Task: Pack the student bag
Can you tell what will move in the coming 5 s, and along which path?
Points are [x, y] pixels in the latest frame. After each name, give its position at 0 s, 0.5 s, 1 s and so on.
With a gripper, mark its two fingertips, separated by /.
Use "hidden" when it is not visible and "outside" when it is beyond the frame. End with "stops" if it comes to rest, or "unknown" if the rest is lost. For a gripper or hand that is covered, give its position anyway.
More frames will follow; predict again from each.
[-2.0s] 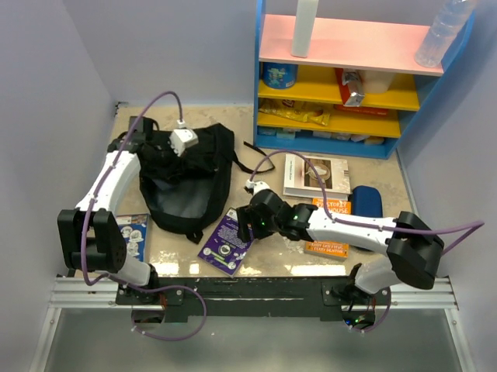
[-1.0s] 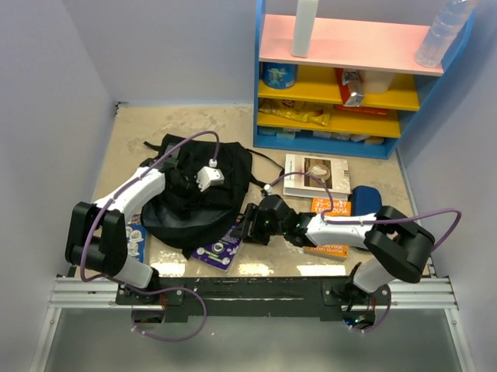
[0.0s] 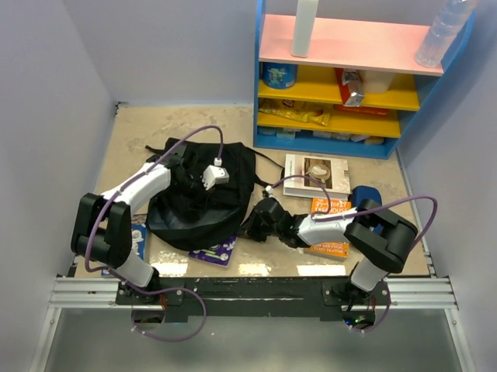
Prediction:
black backpack: [202, 194] [194, 168] [194, 178] [194, 181] [193, 182] [193, 182] [194, 176] [200, 176] [203, 179] [206, 176] [201, 188]
purple book: [218, 236] [230, 236] [231, 236] [231, 236] [227, 240] [222, 245] [233, 232] [229, 219] [215, 210] [216, 190] [210, 198]
robot's left gripper: [205, 209]/[205, 209] [193, 161]/[193, 161] [197, 170]/[197, 170] [196, 177]/[196, 177] [194, 177]/[194, 177] [194, 177]/[194, 177] [194, 162]/[194, 162] [202, 163]/[202, 163] [205, 170]/[205, 170] [209, 170]/[209, 170] [207, 177]/[207, 177]
robot's right gripper: [236, 233]/[236, 233] [259, 216]/[259, 216] [250, 219]/[270, 223] [236, 208]/[254, 207] [234, 213]/[243, 212] [233, 229]/[236, 228] [240, 212]/[240, 212] [239, 202]/[239, 202] [221, 195]/[221, 195] [227, 163]/[227, 163] [211, 182]/[232, 187]

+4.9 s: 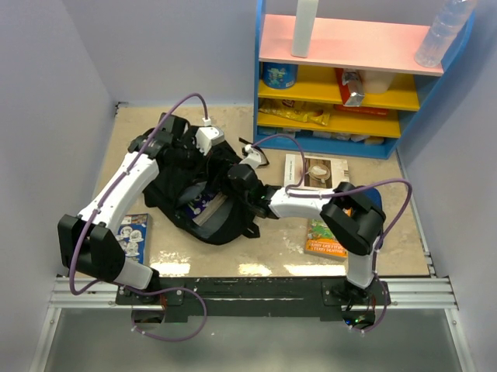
black backpack: [200, 187] [203, 190] [201, 189] [196, 187] [194, 187] [192, 187] [193, 185] [194, 183] [197, 180] [204, 170] [204, 170]
purple book: [210, 198] [210, 200] [204, 198] [194, 192] hidden hidden hidden hidden hidden hidden hidden
blue cartoon book: [127, 243] [127, 243] [127, 243] [127, 243] [127, 243] [127, 243] [127, 243] [127, 243] [132, 242] [146, 240] [145, 238]
robot's left gripper: [207, 175]/[207, 175] [207, 177]/[207, 177] [208, 177]/[208, 177] [206, 176]/[206, 176] [197, 167]/[209, 181] [138, 141]/[160, 156] [81, 228]/[103, 230] [99, 246]/[120, 249] [115, 234]/[135, 242] [144, 226]/[157, 240] [124, 213]/[141, 225]
robot's right gripper: [209, 177]/[225, 183] [226, 195]/[234, 196] [226, 214]/[227, 214] [200, 195]/[203, 195] [207, 197]/[218, 197] [218, 209]/[229, 207] [159, 241]/[172, 234] [147, 258]/[162, 251] [161, 250]/[176, 245] [186, 227]/[202, 226] [177, 240]/[192, 237]

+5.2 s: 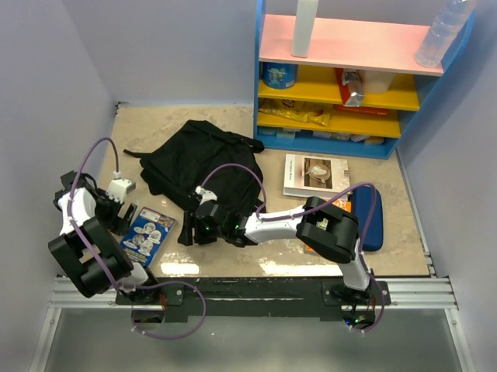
blue cartoon book: [145, 238] [148, 239] [153, 242] [154, 243] [156, 243] [157, 243] [160, 243] [163, 243] [166, 243] [168, 243] [170, 241]
robot's left gripper: [105, 222]/[127, 233] [94, 234]/[114, 247] [126, 229]/[140, 248] [140, 235]/[149, 253] [156, 230]/[161, 246] [145, 216]/[153, 230] [144, 233]/[153, 244] [150, 233]/[154, 244] [154, 233]/[157, 243] stops
robot's right gripper: [179, 241]/[193, 238] [181, 241]/[193, 239] [179, 242]/[192, 240] [170, 237]/[184, 236] [174, 241]/[189, 240] [172, 240]/[185, 240] [172, 240]/[185, 240] [173, 240]/[186, 240] [176, 240]/[189, 241] [174, 236]/[187, 237] [175, 234]/[178, 234]

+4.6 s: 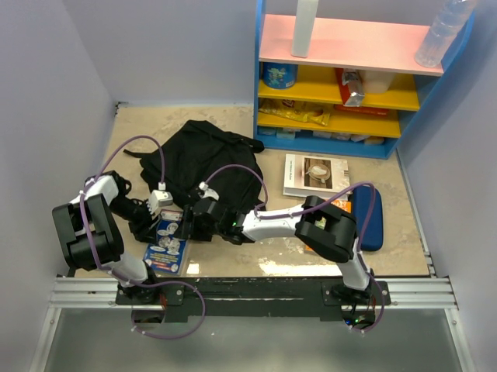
blue cartoon book: [169, 243] [170, 241] [181, 228] [239, 196] [314, 162] [314, 165] [312, 167] [308, 170] [289, 174] [245, 182] [219, 184]
robot's left gripper: [155, 233]/[159, 243] [157, 234]/[160, 244] [127, 182]/[141, 199] [171, 179]/[181, 197] [234, 164]/[245, 183] [245, 165]/[257, 176] [237, 171]/[255, 188] [239, 171]/[239, 171] [230, 148]/[230, 148] [223, 148]/[223, 148] [224, 149]/[224, 149]
robot's right gripper: [174, 236]/[187, 237] [176, 234]/[178, 234] [185, 227]/[188, 227] [263, 170]/[266, 170] [316, 163]/[320, 165] [318, 166]/[322, 168] [313, 167]/[317, 169] [310, 170]/[314, 172] [296, 171]/[300, 172] [245, 182]/[248, 182] [226, 176]/[228, 177]

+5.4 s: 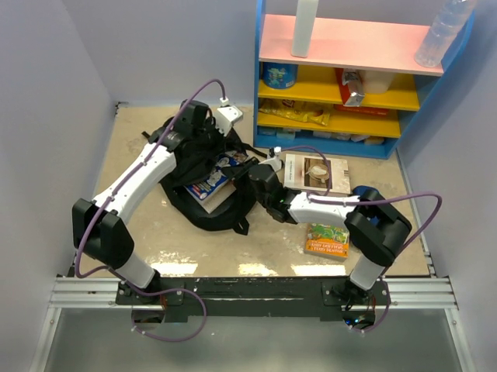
blue cartoon book: [215, 180] [204, 178] stops
white book with coffee cup photo: [317, 176] [317, 176] [317, 176] [317, 176] [317, 176] [317, 176] [317, 176] [317, 176] [316, 174] [307, 169] [283, 169]
robot's right gripper: [224, 169]/[226, 171] [202, 164]/[212, 174] [222, 166]/[224, 168] [223, 181]/[225, 182] [290, 158]/[305, 176] [292, 178]/[307, 197] [284, 179]/[294, 200] [285, 182]/[292, 204] [293, 177]/[298, 198] [291, 175]/[294, 186] [285, 174]/[289, 183]

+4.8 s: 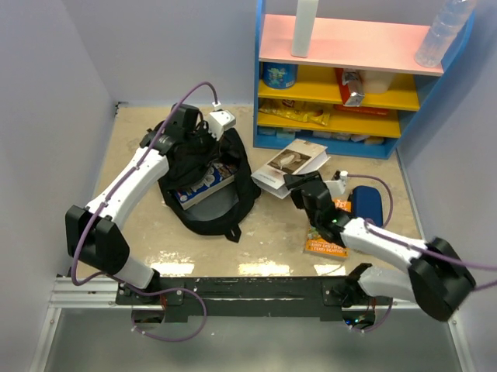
white book with coffee cup photo: [290, 167] [261, 179] [228, 192] [216, 186] [215, 179] [213, 181] [213, 187] [214, 191] [207, 190] [202, 178] [199, 175]
robot's left gripper: [219, 155]/[219, 155] [217, 151]/[217, 151] [217, 151]/[217, 151] [218, 147]/[218, 147] [224, 150]/[224, 150] [224, 152]/[224, 152] [225, 153]/[225, 153] [224, 152]/[224, 152] [224, 153]/[224, 153] [224, 150]/[224, 150] [214, 144]/[214, 144]
robot's right gripper: [285, 176]/[290, 186] [266, 196]/[272, 203] [234, 213]/[241, 219] [219, 188]/[226, 195] [210, 178]/[218, 185] [197, 180]/[213, 189] [216, 195]/[233, 200] [220, 208]/[235, 211] [208, 210]/[211, 210] [192, 182]/[202, 185] [180, 184]/[195, 186]

